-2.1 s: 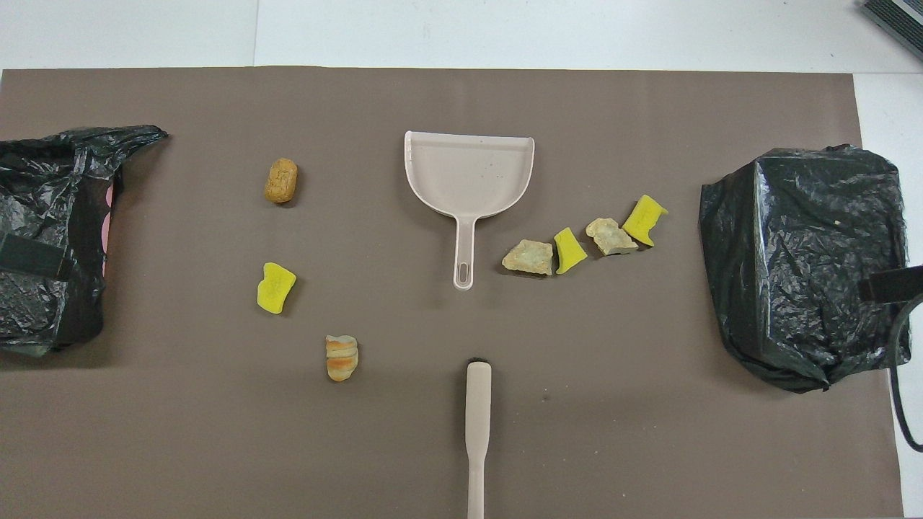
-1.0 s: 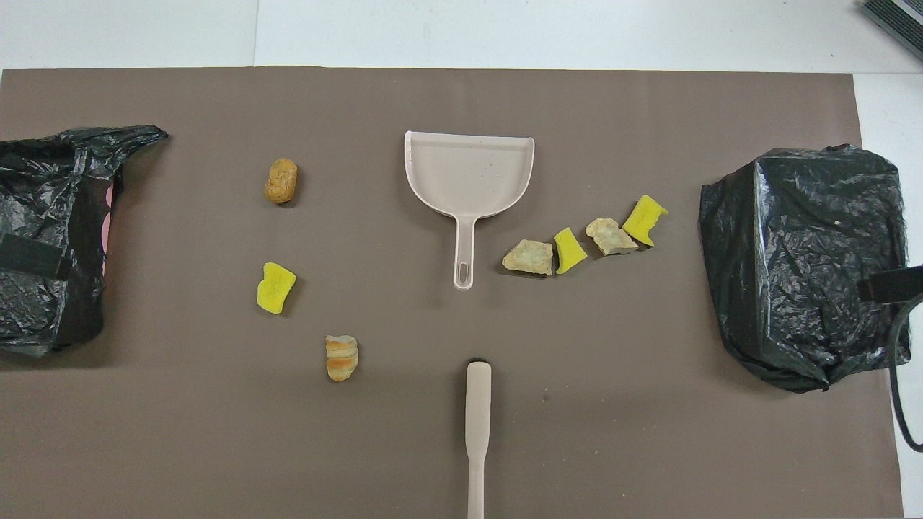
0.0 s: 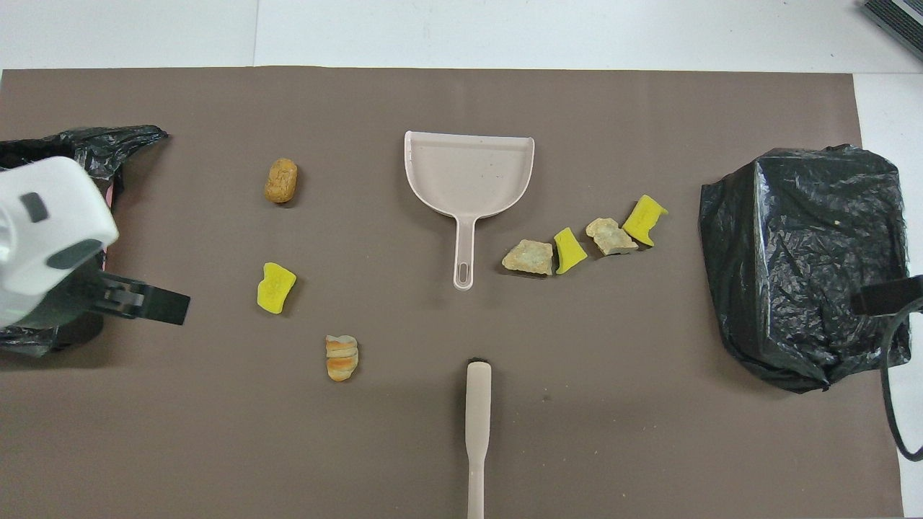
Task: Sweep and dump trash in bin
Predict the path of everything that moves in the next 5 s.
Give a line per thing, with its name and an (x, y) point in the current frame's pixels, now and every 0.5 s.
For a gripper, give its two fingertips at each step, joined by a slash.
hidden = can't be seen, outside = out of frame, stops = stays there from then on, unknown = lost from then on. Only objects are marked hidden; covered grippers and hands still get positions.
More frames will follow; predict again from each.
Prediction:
beige hand brush: (477, 443) (477, 443) (477, 443) (477, 443) (477, 443) (477, 443) (470, 441) (431, 427) (346, 382) (260, 315) (217, 286)
robot's left gripper: (184, 310)/(101, 293) (350, 383)/(276, 371) (435, 448)/(366, 442) (489, 483)/(426, 476) (503, 485)/(446, 477) (495, 497)/(448, 489) (480, 497)/(465, 494) (441, 490)/(425, 489) (360, 431)/(343, 433) (264, 347)/(247, 348) (213, 323)/(196, 323)
robot's right gripper: outside/(859, 304) (883, 288)/(806, 296) (761, 254)/(695, 259) (644, 242)/(584, 237) (599, 248)/(543, 236) (560, 253)/(506, 238) (526, 247)/(474, 230) (517, 246)/(466, 230) (509, 248)/(458, 232) (491, 264)/(439, 253) (487, 268)/(448, 262)

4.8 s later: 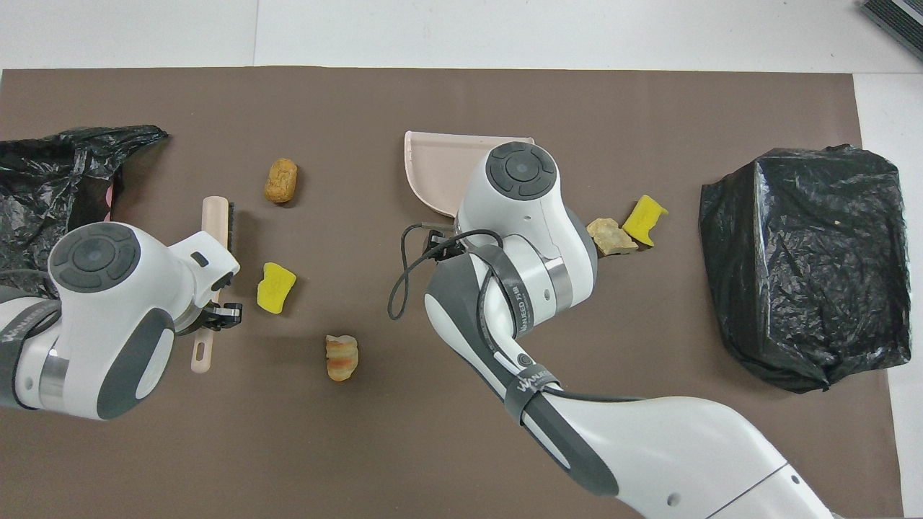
beige dustpan: (467, 187) (471, 189) (469, 187) (465, 187) (455, 259) (448, 298) (444, 317) (438, 331) (438, 339) (444, 350) (444, 352)
beige hand brush: (211, 280) (231, 299) (260, 302) (285, 303) (230, 236) (213, 175) (229, 187) (256, 239) (281, 292) (287, 329) (305, 353)
brown bread nugget: (281, 180) (281, 180) (281, 180) (281, 180) (281, 180) (281, 180) (286, 187) (307, 231) (332, 276) (342, 291) (348, 293)
yellow sponge piece: (275, 287) (277, 288) (303, 301) (329, 313) (329, 313) (329, 313) (329, 313) (329, 313) (330, 319) (336, 329) (346, 332)
robot's left gripper: (215, 321)/(198, 321) (232, 340)/(216, 338) (283, 371)/(268, 367) (275, 346)/(259, 341) (206, 273)/(191, 266) (185, 207)/(173, 198) (199, 219)/(189, 208) (222, 274)/(213, 263) (255, 339)/(245, 329) (272, 369)/(258, 363) (296, 395)/(281, 392)
robot's right gripper: (492, 269)/(441, 261) (478, 265)/(458, 263) (481, 259)/(462, 260) (534, 257)/(518, 268) (546, 295)/(537, 311) (545, 323)/(540, 341) (535, 346)/(528, 364) (533, 358)/(526, 377) (534, 364)/(528, 382) (539, 367)/(534, 386) (539, 367)/(534, 386)

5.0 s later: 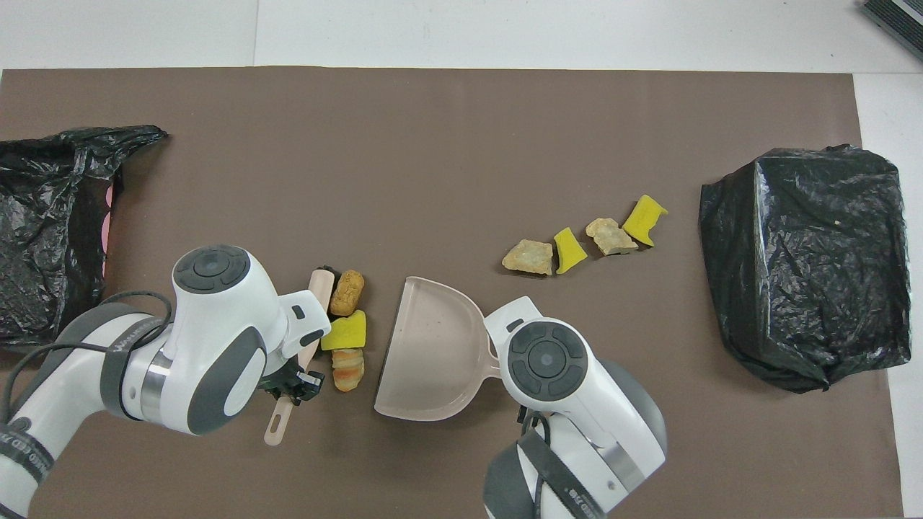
beige dustpan: (444, 352) (444, 352) (444, 352) (447, 349) (452, 337) (453, 333) (454, 332) (465, 318) (518, 277) (657, 227) (800, 227)
beige hand brush: (303, 352) (380, 387) (388, 375) (326, 339) (291, 291) (344, 334) (374, 361) (355, 377) (369, 405) (433, 447) (443, 458)
brown bread nugget: (346, 293) (435, 309) (451, 313) (453, 311) (462, 301) (465, 297) (470, 297) (484, 284) (540, 242) (681, 191) (819, 189)
yellow sponge piece: (345, 332) (425, 365) (437, 366) (438, 363) (441, 350) (442, 346) (452, 352) (470, 344) (522, 306) (658, 260) (802, 261)
orange-striped bread piece: (348, 369) hidden (371, 308) (369, 278) (373, 280) (407, 298) (436, 314) (456, 306) (507, 265) (639, 214) (777, 219)
robot's left gripper: (294, 394)/(280, 391) (378, 432)/(363, 429) (392, 422)/(376, 420) (329, 386)/(314, 387) (288, 330)/(273, 327) (331, 376)/(317, 370) (362, 409)/(349, 401) (345, 417)/(329, 413) (371, 450)/(354, 451) (444, 504)/(428, 505) outside
robot's right gripper: (539, 367)/(534, 386) (541, 368)/(536, 387) (541, 368)/(536, 387) (541, 368)/(536, 387) (543, 368)/(535, 385) (543, 368)/(534, 385) (543, 368)/(535, 386) (545, 364)/(537, 381) (608, 319)/(598, 337) (772, 277)/(761, 297) outside

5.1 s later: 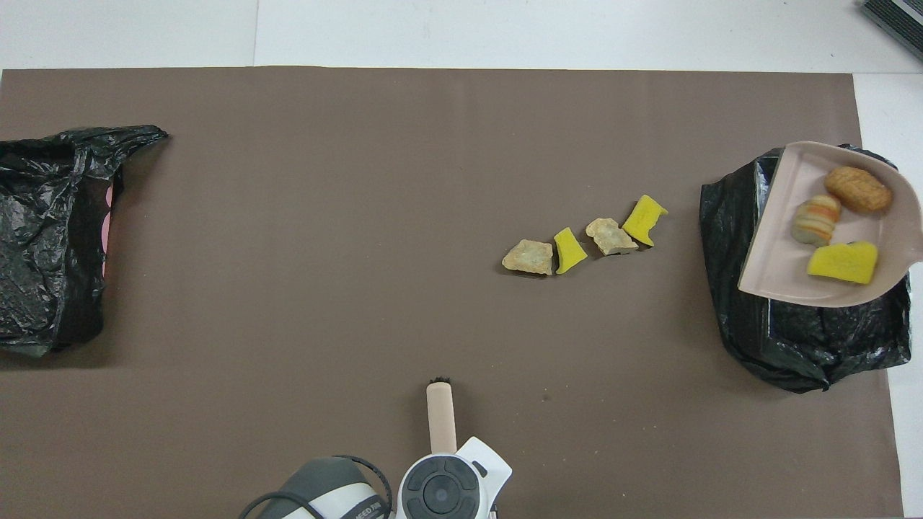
beige dustpan: (841, 228) (909, 220) (909, 235) (911, 239) (904, 239) (901, 241) (897, 243) (867, 245) (774, 222) (671, 186) (545, 177)
brown bread nugget: (858, 189) (910, 177) (858, 210) (813, 215) (790, 203) (792, 205) (792, 206) (792, 206) hidden hidden (792, 206)
yellow sponge piece: (844, 262) (905, 251) (896, 272) (900, 281) (894, 283) (865, 290) (839, 304) (837, 321) (838, 320) hidden (838, 320)
orange-striped bread piece: (816, 221) (878, 211) (850, 248) (833, 265) (831, 263) (831, 262) (831, 261) (831, 261) (831, 261) hidden (831, 261)
robot's left gripper: outside outside (463, 515)/(437, 516) (467, 456)/(409, 451) (428, 334)/(368, 328) (306, 245)/(236, 239) (163, 242)/(82, 231) (86, 279)/outside (80, 262)/outside (76, 260)/outside (72, 261)/outside
robot's right gripper: outside outside outside outside outside outside outside outside outside/(914, 267) (787, 251)/(768, 271) (604, 265)/(584, 275)

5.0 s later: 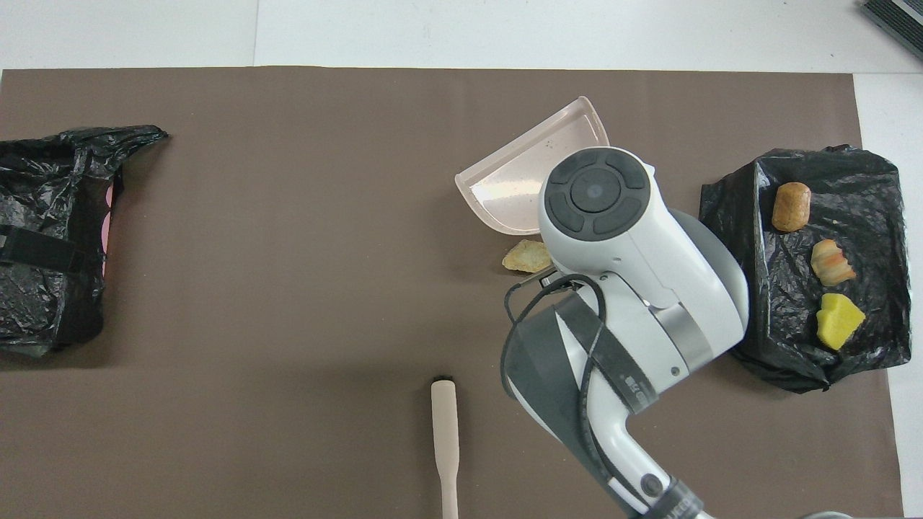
beige dustpan: (547, 177) (491, 179) (448, 175) (434, 180) stops
robot's left gripper: (72, 261)/outside (67, 260)/outside (69, 256)/outside (69, 257)/outside (69, 257)/outside (120, 231)/(38, 214) (267, 183)/(196, 170) (394, 205)/(329, 197) (445, 214)/(388, 209) (462, 238)/(409, 233) (454, 246)/(426, 243)
robot's right gripper: (607, 265)/(586, 275) (510, 252)/(489, 254) (458, 246)/(439, 245) (447, 254)/(429, 253) (468, 262)/(418, 263) (521, 307)/(455, 312) (480, 414)/(416, 418) (487, 489)/(426, 492) (480, 510)/(423, 511) outside outside

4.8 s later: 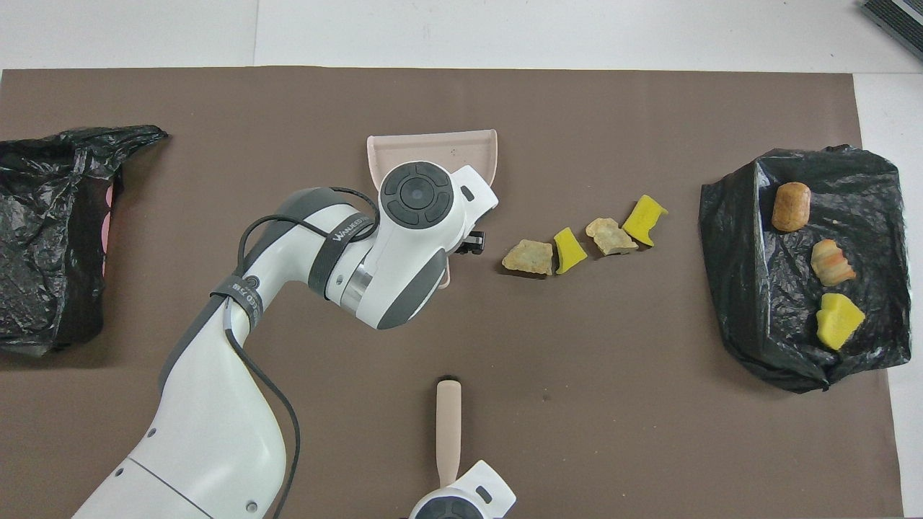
beige dustpan: (434, 187) (441, 179) (431, 186) (421, 209) (431, 239) (444, 270) (441, 278) (441, 281) (438, 288) (437, 290) (430, 288)
beige hand brush: (448, 457) (452, 460) (523, 424) (600, 352) (653, 297) (702, 245) (691, 254) (666, 272) (600, 301) (537, 334) (509, 337)
pale bread chunk: (528, 258) (528, 258) (528, 258) (528, 258) (528, 258) (528, 258) (528, 258) (525, 261) (502, 279) (458, 297) (426, 302)
yellow sponge piece: (568, 251) (568, 251) (568, 251) (568, 251) (568, 251) (568, 251) (568, 251) (564, 256) (535, 292) (487, 323) (453, 329)
pale bread chunk: (610, 236) (610, 236) (610, 236) (610, 236) (610, 236) (610, 236) (610, 236) (603, 241) (554, 273) (496, 303) (464, 311)
yellow sponge piece: (643, 219) (643, 219) (643, 219) (643, 219) (643, 219) (643, 219) (647, 219) (634, 226) (569, 255) (508, 286) (464, 286)
robot's left gripper: (463, 245)/(418, 241) (441, 238)/(422, 235) (398, 237)/(381, 227) (361, 241)/(351, 224) (366, 276)/(360, 258) (372, 299)/(367, 281) (369, 309)/(364, 291) (367, 318)/(362, 298) (363, 315)/(359, 297) stops
robot's right gripper: outside outside (527, 503)/(510, 502) (620, 414)/(603, 416) (687, 323)/(671, 327) (726, 290)/(710, 294) (719, 292)/(704, 296) (685, 314)/(670, 317) (619, 346)/(604, 349) (553, 381)/(539, 383) (511, 397)/(496, 397)

